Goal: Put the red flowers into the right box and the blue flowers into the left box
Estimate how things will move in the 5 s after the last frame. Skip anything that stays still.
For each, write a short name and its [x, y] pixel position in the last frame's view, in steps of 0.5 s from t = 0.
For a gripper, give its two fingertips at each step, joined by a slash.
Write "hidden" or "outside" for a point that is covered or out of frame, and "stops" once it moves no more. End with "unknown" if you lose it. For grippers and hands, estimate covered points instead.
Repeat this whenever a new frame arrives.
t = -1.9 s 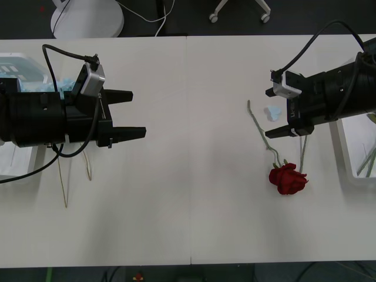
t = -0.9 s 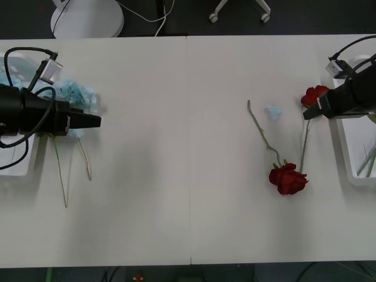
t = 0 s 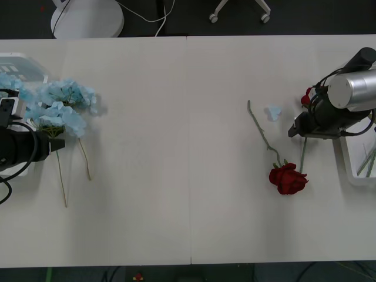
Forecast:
red rose with straight stem: [310, 125] [310, 125] [307, 125] [305, 115] [304, 109] hidden hidden hidden hidden hidden hidden
red rose with bent stem: [277, 153] [277, 153] [277, 153] [271, 152] [268, 152] [271, 151] [274, 150] stops
blue hydrangea flower: [57, 145] [57, 145] [57, 145] [65, 143] [70, 142] hidden hidden hidden hidden hidden hidden
left gripper: [65, 144]/[47, 139] [75, 153]/[53, 147] [74, 147]/[58, 145] [73, 147]/[65, 145] [73, 147]/[69, 146] outside outside outside outside outside [81, 110]/[62, 107]
right gripper: [289, 134]/[312, 122] [286, 130]/[311, 121] [298, 125]/[306, 123] [299, 114]/[305, 112] [300, 107]/[304, 105] outside outside [361, 96]/[370, 68] [307, 99]/[292, 67] [257, 116]/[268, 88] [264, 142]/[279, 121]

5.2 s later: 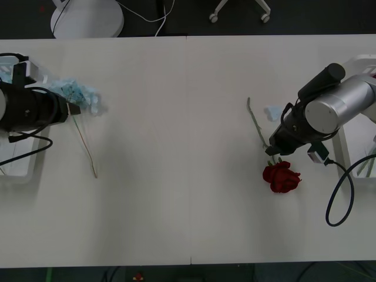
red rose with bent stem: [274, 150] [276, 151] [278, 152] [280, 152] [294, 120] [332, 86] hidden hidden hidden hidden [365, 103]
blue hydrangea flower: [72, 118] [72, 118] [72, 118] [72, 118] [74, 118] [71, 109] [57, 81] hidden hidden hidden hidden
left gripper: [81, 110]/[62, 107] [82, 114]/[65, 111] [83, 118]/[68, 116] [84, 122]/[72, 120] [80, 121]/[74, 120] [75, 112]/[71, 110] [62, 83]/[58, 82] outside outside outside outside
right gripper: [267, 152]/[283, 134] [269, 153]/[281, 139] [271, 153]/[279, 145] [273, 154]/[277, 150] [292, 121]/[293, 117] [331, 88]/[329, 85] outside outside outside outside [328, 112]/[329, 77]

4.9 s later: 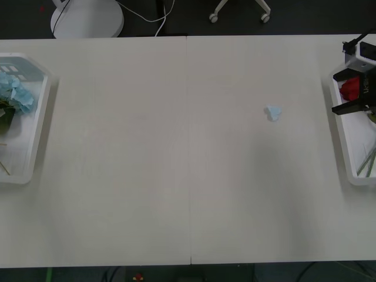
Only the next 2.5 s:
left gripper: outside outside [20, 81]/[6, 68] [58, 101]/[35, 86] [100, 119]/[85, 92] [142, 146]/[132, 109]
right gripper: [333, 110]/[334, 77] [310, 116]/[308, 78] [305, 121]/[302, 77] stops

